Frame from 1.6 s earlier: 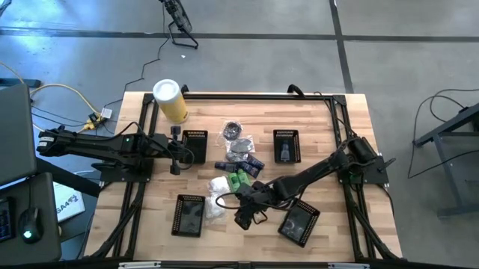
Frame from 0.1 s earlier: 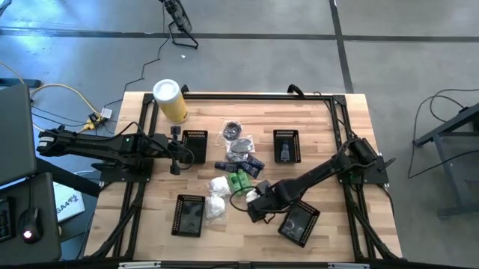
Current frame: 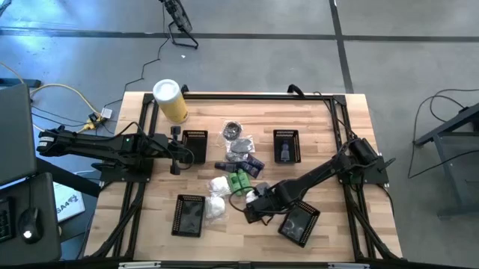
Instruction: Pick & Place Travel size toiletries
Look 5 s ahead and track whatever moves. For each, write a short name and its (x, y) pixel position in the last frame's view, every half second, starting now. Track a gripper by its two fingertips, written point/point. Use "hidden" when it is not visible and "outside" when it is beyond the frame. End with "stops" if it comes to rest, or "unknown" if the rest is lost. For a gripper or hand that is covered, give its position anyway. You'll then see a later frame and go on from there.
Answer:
robot's right gripper: (255, 215)/(266, 211) (239, 228)/(249, 223) (221, 220)/(228, 216) (236, 223)/(244, 219) (248, 231)/(257, 227) (253, 223)/(261, 218) (254, 219)/(261, 213) (259, 212)/(266, 206) (256, 206)/(263, 200) (255, 202)/(260, 198) (256, 201)/(256, 201)

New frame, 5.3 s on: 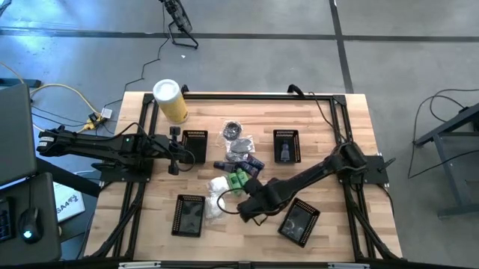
bag of white cotton pads: hidden (260, 185) (284, 201) (293, 213) (297, 220) (298, 221) (299, 222) (300, 223) stops
robot's right gripper: (255, 197)/(255, 197) (265, 192)/(265, 191) (290, 202)/(290, 202) (297, 214)/(298, 214) (300, 224)/(300, 224) (302, 223)/(302, 223) (302, 224)/(302, 224) (301, 224)/(302, 224) (298, 224)/(305, 221) (300, 219)/(305, 217) (287, 187)/(289, 186)

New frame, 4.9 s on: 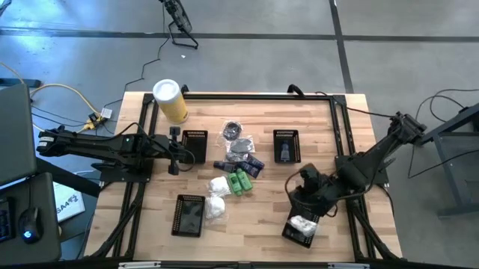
robot's left gripper: (194, 150)/(194, 150) (194, 150)/(194, 150) (194, 151)/(194, 151) (195, 152)/(195, 152) (201, 149)/(201, 149) (213, 148)/(213, 148) (226, 133)/(226, 133) (221, 139)/(221, 139) (224, 141)/(223, 142) (223, 141)/(221, 152) (224, 143)/(223, 154)
robot's right gripper: (290, 193)/(292, 192) (274, 174)/(276, 172) (256, 158)/(257, 155) (251, 150)/(252, 149) (251, 147)/(251, 147) (254, 152)/(254, 152) (272, 152)/(272, 152) (280, 149)/(280, 149) stops

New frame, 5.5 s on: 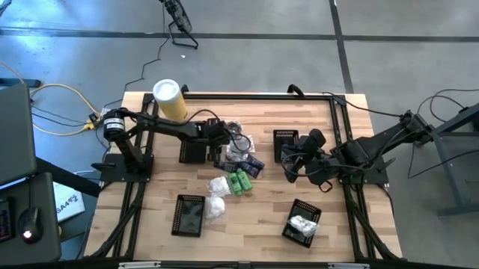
dark round item in clear bag: (232, 131) (232, 131) (232, 131) (234, 134) (233, 140) (215, 134) (202, 132) (198, 138) (193, 143) stops
robot's left gripper: (222, 136)/(222, 146) (224, 141)/(224, 147) (223, 144)/(223, 144) (226, 136)/(226, 136) (228, 127)/(228, 127) (216, 120)/(216, 120) (192, 119)/(192, 119) (186, 130)/(186, 130) (187, 131)/(187, 131) (186, 126)/(186, 126) (185, 124)/(185, 124)

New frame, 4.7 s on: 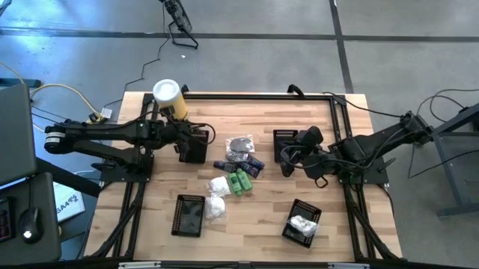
robot's left gripper: (186, 122)/(186, 122) (185, 131)/(185, 131) (193, 141)/(193, 141) (193, 136)/(195, 143) (197, 127)/(198, 135) (201, 126)/(202, 134) (214, 134)/(214, 142) (219, 135)/(219, 143) (226, 135)/(226, 143) (229, 131)/(228, 139) (228, 146)/(225, 152)

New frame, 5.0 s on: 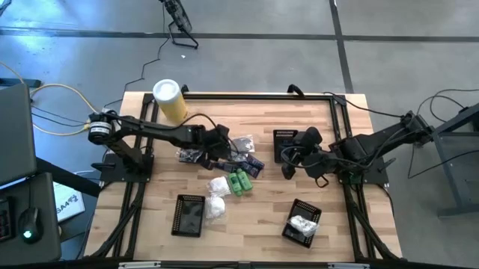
gray round item in clear bag: (240, 145) (240, 145) (240, 145) (241, 144) (241, 142) (238, 140) (231, 140) (225, 140) (214, 141) (197, 145) (192, 146)
dark blue tube: (249, 170) (249, 170) (249, 170) (251, 171) (255, 172) stops
robot's left gripper: (228, 146)/(225, 152) (231, 149)/(228, 155) (233, 148)/(230, 155) (234, 147)/(231, 153) (234, 150)/(231, 157) (233, 151)/(233, 152) (234, 147)/(234, 147) (231, 141)/(231, 141) (219, 134)/(219, 134) (202, 132)/(202, 132) (188, 129)/(188, 129)

